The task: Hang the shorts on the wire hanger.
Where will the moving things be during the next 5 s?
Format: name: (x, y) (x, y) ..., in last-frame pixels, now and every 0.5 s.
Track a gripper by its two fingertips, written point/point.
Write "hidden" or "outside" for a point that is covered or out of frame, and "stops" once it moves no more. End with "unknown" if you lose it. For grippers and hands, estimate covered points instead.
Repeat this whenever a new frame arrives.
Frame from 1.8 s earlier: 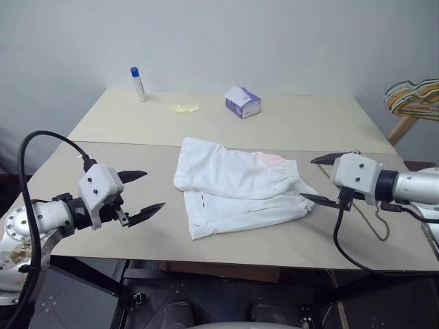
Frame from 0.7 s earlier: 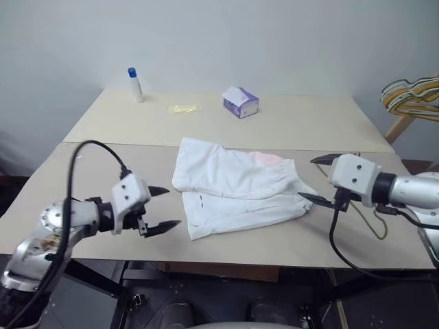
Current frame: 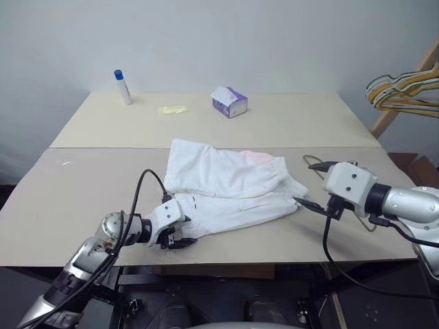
white shorts: (228, 187) (224, 186) (219, 184) (216, 184) (207, 194) (209, 170) (207, 63) (206, 120) (205, 178) (206, 201) (205, 200)
green wire hanger: (345, 188) (339, 186) (335, 184) (334, 184) (336, 184) (342, 187) (336, 183) (337, 184) (338, 185) stops
left gripper: (191, 220)/(198, 240) (184, 220)/(187, 228) (176, 218)/(177, 221) (172, 218)/(173, 221) (153, 232)/(155, 235) (170, 156)/(171, 159) (107, 3)/(109, 5) (115, 113)/(116, 116) (123, 223)/(123, 227) (146, 223)/(151, 240) (180, 160)/(192, 196)
right gripper: (307, 167)/(292, 197) (310, 174)/(301, 203) (293, 183)/(291, 209) (280, 194)/(281, 202) (277, 209)/(278, 213) (262, 134)/(263, 137) (293, 60)/(292, 63) (283, 127)/(284, 136) (273, 195)/(276, 208) (296, 200)/(290, 217) (333, 173)/(316, 191)

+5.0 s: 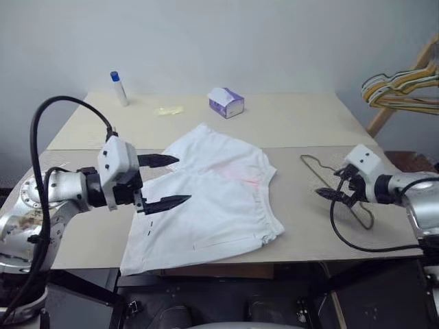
green wire hanger: (342, 186) (338, 185) (335, 184) (324, 179) (286, 160) (247, 141) (225, 133) (216, 125) (207, 117) (175, 86) (179, 84)
left gripper: (180, 160)/(192, 196) (185, 162)/(197, 199) (191, 164)/(202, 201) (196, 163)/(206, 197) (207, 146)/(213, 167) (217, 130)/(221, 138) (215, 119)/(217, 121) (202, 113)/(203, 115) (188, 107)/(189, 109) (142, 83)/(143, 86) (147, 83)/(149, 86)
right gripper: (333, 173)/(316, 191) (333, 182)/(321, 194) (332, 191)/(327, 197) (325, 194)/(324, 196) (293, 181)/(291, 184) (261, 169)/(259, 171) (247, 162)/(243, 168) (255, 151)/(245, 166) (263, 141)/(247, 164) (259, 167)/(259, 180) (226, 171)/(224, 183)

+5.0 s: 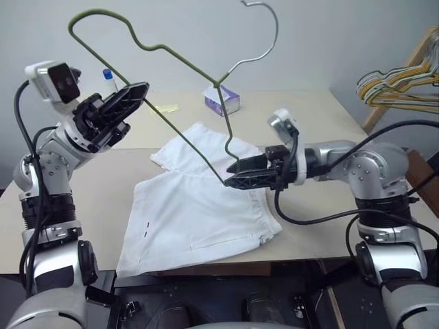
green wire hanger: (179, 84) (180, 84) (219, 104) (258, 123) (300, 161) (320, 202) (310, 201) (298, 196) (286, 187) (278, 173) (257, 152)
left gripper: (147, 83)/(149, 86) (150, 84)/(152, 86) (159, 111)/(162, 122) (167, 138)/(172, 157) (179, 167)/(184, 194) (185, 173)/(189, 203) (185, 176)/(188, 205) (184, 178)/(188, 208) (185, 180)/(188, 211) (186, 181)/(189, 212) (178, 147)/(184, 179)
right gripper: (226, 171)/(224, 183) (219, 177)/(215, 185) (245, 181)/(243, 188) (272, 186)/(270, 190) (309, 210)/(308, 212) (331, 245)/(331, 248) (323, 243)/(322, 246) (313, 236)/(313, 239) (302, 224)/(301, 227) (295, 212)/(294, 215) (283, 191)/(282, 194)

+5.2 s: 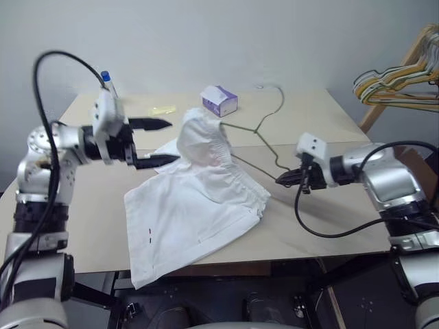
white shorts: (191, 199) (185, 208) (183, 208) (180, 208) (177, 202) (176, 198) (175, 197) (176, 197) (191, 193) (206, 188) (209, 186)
green wire hanger: (244, 143) (213, 156) (211, 158) (210, 156) (204, 139) (202, 123) (202, 121) (201, 121) (199, 124) (196, 128) (195, 137)
left gripper: (173, 124)/(181, 157) (177, 130)/(176, 160) (186, 148)/(185, 169) (185, 157)/(187, 160) (179, 141)/(180, 143) (176, 127)/(178, 130) (176, 125)/(177, 128) (174, 126)/(176, 129) (171, 130)/(172, 133) (167, 134)/(169, 137) (165, 141)/(167, 144)
right gripper: (276, 180)/(275, 182) (252, 180)/(251, 183) (252, 183)/(251, 186) (250, 181)/(250, 184) (258, 145)/(250, 169) (263, 165)/(249, 182) (246, 187)/(230, 197) (238, 187)/(237, 190) (252, 170)/(252, 173) (266, 154)/(266, 156) (270, 150)/(270, 153)

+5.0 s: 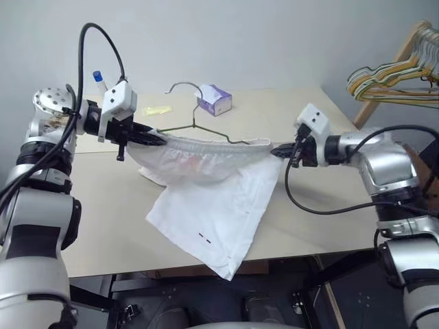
white shorts: (209, 186) (214, 182) (215, 181) (215, 181) (215, 181) (214, 180) (238, 181) (290, 179) (345, 176) (373, 173) (379, 175)
green wire hanger: (195, 137) (198, 132) (198, 129) (197, 128) (195, 127) (201, 126) (246, 128) (348, 144) hidden hidden hidden
left gripper: (165, 141)/(167, 144) (169, 137)/(170, 140) (169, 134)/(171, 137) (169, 134)/(171, 136) (167, 132)/(169, 134) (163, 107)/(169, 134) (160, 92)/(166, 124) (178, 94)/(186, 125) (185, 98)/(194, 129) (186, 103)/(195, 133) (187, 104)/(195, 134)
right gripper: (270, 150)/(270, 153) (250, 127)/(250, 131) (246, 131)/(244, 135) (240, 134)/(238, 137) (234, 136)/(233, 139) (238, 140)/(237, 143) (273, 148)/(271, 150) (342, 161)/(341, 165) outside outside outside

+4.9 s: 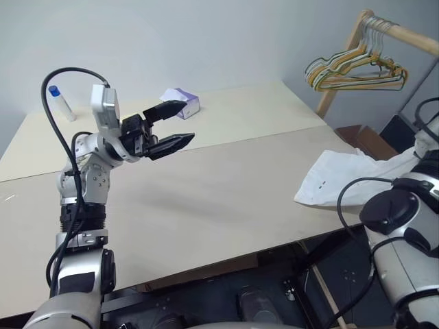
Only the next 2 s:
white shorts: (379, 175) (379, 175) (379, 175) (377, 175) (394, 204)
left gripper: (187, 104)/(195, 134) (187, 104)/(195, 135) (188, 104)/(195, 135) (167, 115)/(179, 141) (129, 158)/(147, 180)
right gripper: outside outside outside (346, 48)/(340, 79) (268, 132)/(252, 158)

